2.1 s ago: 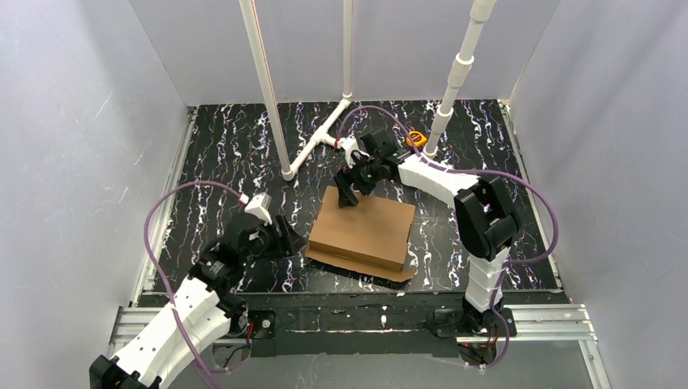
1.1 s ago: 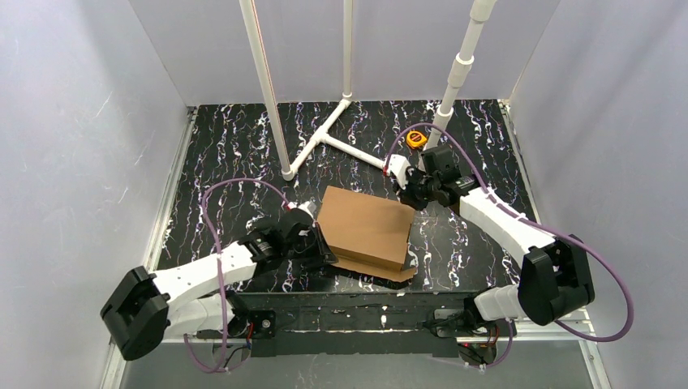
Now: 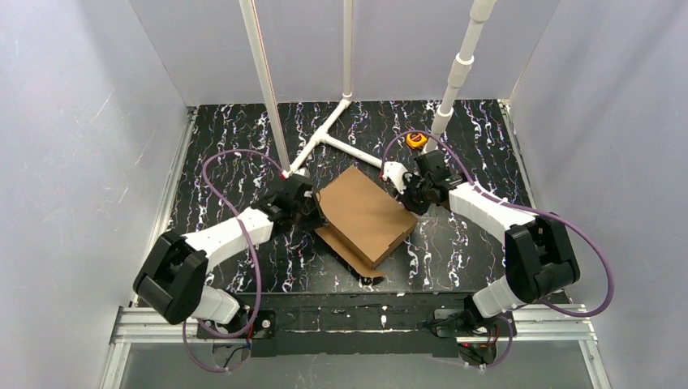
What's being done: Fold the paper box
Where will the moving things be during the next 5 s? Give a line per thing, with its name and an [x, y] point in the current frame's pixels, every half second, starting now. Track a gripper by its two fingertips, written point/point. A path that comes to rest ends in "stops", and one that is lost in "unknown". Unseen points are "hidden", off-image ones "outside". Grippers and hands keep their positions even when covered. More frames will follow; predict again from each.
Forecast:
brown cardboard box: [365, 221] [361, 220] [358, 218] stops
robot's left gripper: [329, 222]/[329, 222] [320, 210]/[325, 210] [322, 243]/[336, 262] [354, 274]/[359, 303] [359, 271]/[363, 287] [366, 272]/[368, 279] [367, 273]/[367, 273] [362, 274]/[362, 274] [357, 275]/[357, 275] stops
robot's right gripper: [406, 209]/[408, 206] [402, 212]/[410, 198] [396, 223]/[404, 197] [394, 238]/[392, 208] [394, 239]/[392, 210] [394, 239]/[391, 210] [394, 239]/[391, 210] [391, 238]/[390, 209] [396, 257]/[388, 234] [398, 248]/[392, 223] [399, 236]/[402, 212]

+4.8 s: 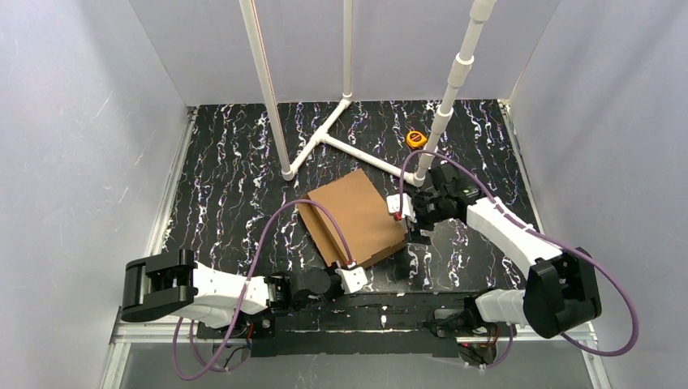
robot's left gripper: [355, 276]/[355, 276] [356, 276]/[356, 276] [356, 276]/[356, 276] [353, 276]/[353, 276] [348, 276]/[348, 276] [346, 276]/[346, 276] [345, 274]/[345, 274] [343, 273]/[343, 273] [345, 270]/[345, 270] [348, 266]/[348, 266] [350, 259]/[356, 271]
robot's right gripper: [402, 242]/[397, 212] [396, 225]/[403, 205] [395, 226]/[407, 218] [395, 229]/[401, 226] stops

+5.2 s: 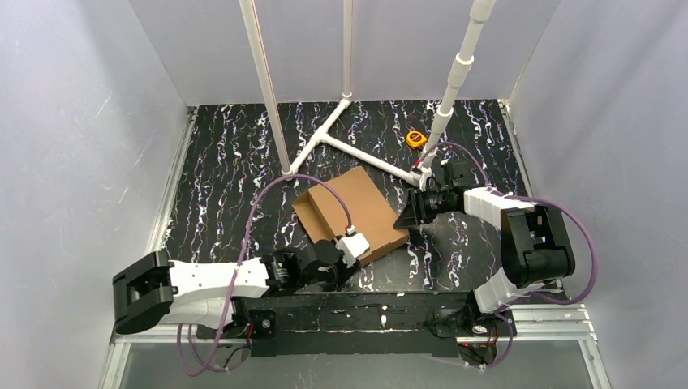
robot's left gripper: [350, 260]/[356, 270] [313, 230]/[320, 231] [311, 277]/[311, 277] [340, 275]/[340, 275] [348, 267]/[348, 267] [303, 256]/[303, 256] [298, 211]/[298, 211] [312, 195]/[312, 195] [296, 211]/[296, 211] [271, 223]/[286, 212] [283, 224]/[298, 207]
robot's right gripper: [394, 226]/[400, 224] [394, 226]/[400, 224] [394, 226]/[400, 224] [394, 226]/[400, 224] [394, 223]/[400, 222] [394, 224]/[400, 222] [393, 224]/[399, 223] [392, 225]/[399, 223] [388, 227]/[394, 224] [387, 225]/[401, 210] [365, 183]/[382, 169]

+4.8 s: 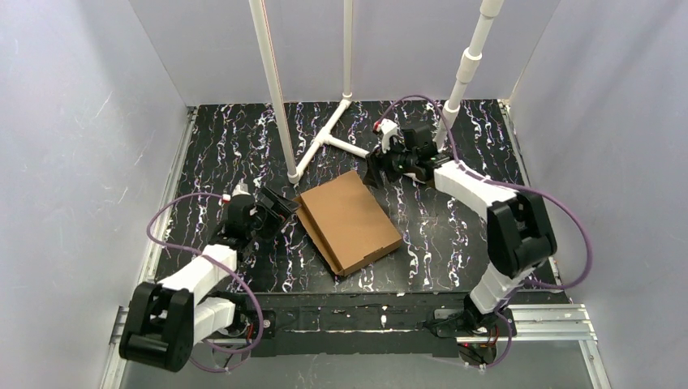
brown cardboard box: [346, 222] [346, 222] [346, 222] [349, 222] [351, 222] [354, 221] [356, 221] [359, 226] stops
robot's left gripper: [284, 222]/[299, 206] [289, 209]/[301, 195] [293, 200]/[303, 190] [294, 199]/[301, 194] [296, 200]/[302, 195] [301, 201]/[304, 197] [303, 202]/[306, 196] [295, 203]/[304, 190] [308, 241]/[312, 238] [349, 291]/[349, 291] [369, 287]/[369, 287]
robot's right gripper: [363, 180]/[380, 168] [350, 173]/[366, 169] [349, 175]/[362, 172] [348, 177]/[360, 174] [346, 177]/[355, 174] [344, 177]/[353, 174] [344, 177]/[353, 173] [340, 185]/[355, 177] [350, 187]/[364, 168] [402, 193]/[406, 189] [419, 214]/[420, 212]

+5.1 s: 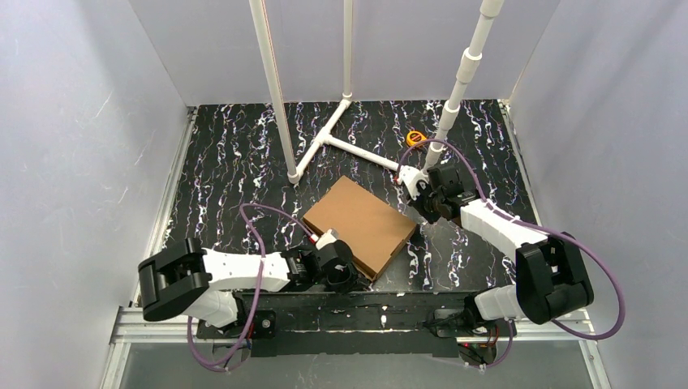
brown cardboard box: [360, 228] [356, 227] [354, 223] [352, 224] [352, 224] [354, 214] [352, 218] [351, 218] [348, 214] stops
robot's left gripper: [369, 286]/[369, 286] [377, 277]/[377, 277] [375, 272]/[375, 272] [362, 284]/[362, 284] [369, 279]/[369, 279] [364, 266]/[365, 265] [336, 247]/[344, 245] [298, 240]/[298, 240] [315, 219]/[315, 219] [285, 219]/[286, 218] [291, 203]/[292, 203]
robot's right gripper: [420, 213]/[421, 211] [408, 218]/[409, 217] [406, 214]/[409, 211] [404, 223]/[406, 220] [403, 222]/[406, 219] [404, 215]/[409, 210] [400, 223]/[406, 214] [393, 207]/[399, 201] [387, 213]/[391, 208] [383, 192]/[389, 185] [369, 172]/[374, 166]

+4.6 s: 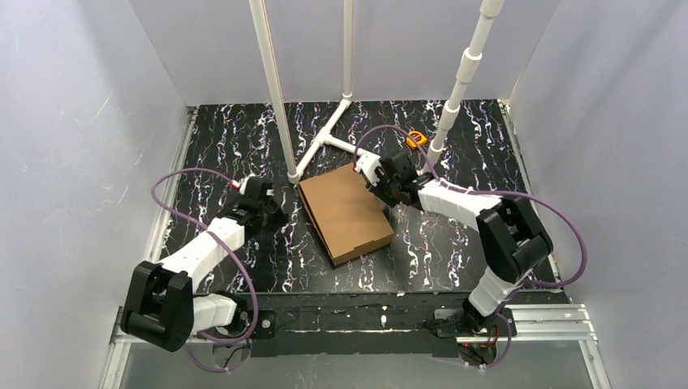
brown cardboard box: [346, 214] [343, 215] [340, 216] [341, 225] [340, 231] [339, 232] [337, 240] [335, 246] [338, 244] [348, 236] [348, 236]
robot's left gripper: [288, 220]/[289, 219] [290, 205]/[291, 204] [298, 194]/[298, 194] [294, 214]/[294, 214] [275, 226]/[275, 226] [302, 200]/[302, 200] [272, 197]/[272, 197] [268, 253]/[268, 253] [288, 230]/[288, 230] [281, 219]/[289, 216] [293, 246]/[310, 237]
robot's right gripper: [385, 197]/[390, 190] [369, 171]/[375, 165] [360, 180]/[363, 175] [357, 189]/[361, 182] [361, 189]/[366, 181] [344, 194]/[347, 187] [353, 188]/[358, 181] [355, 189]/[360, 180] [341, 196]/[344, 189] [352, 189]/[359, 176] [361, 200]/[370, 172]

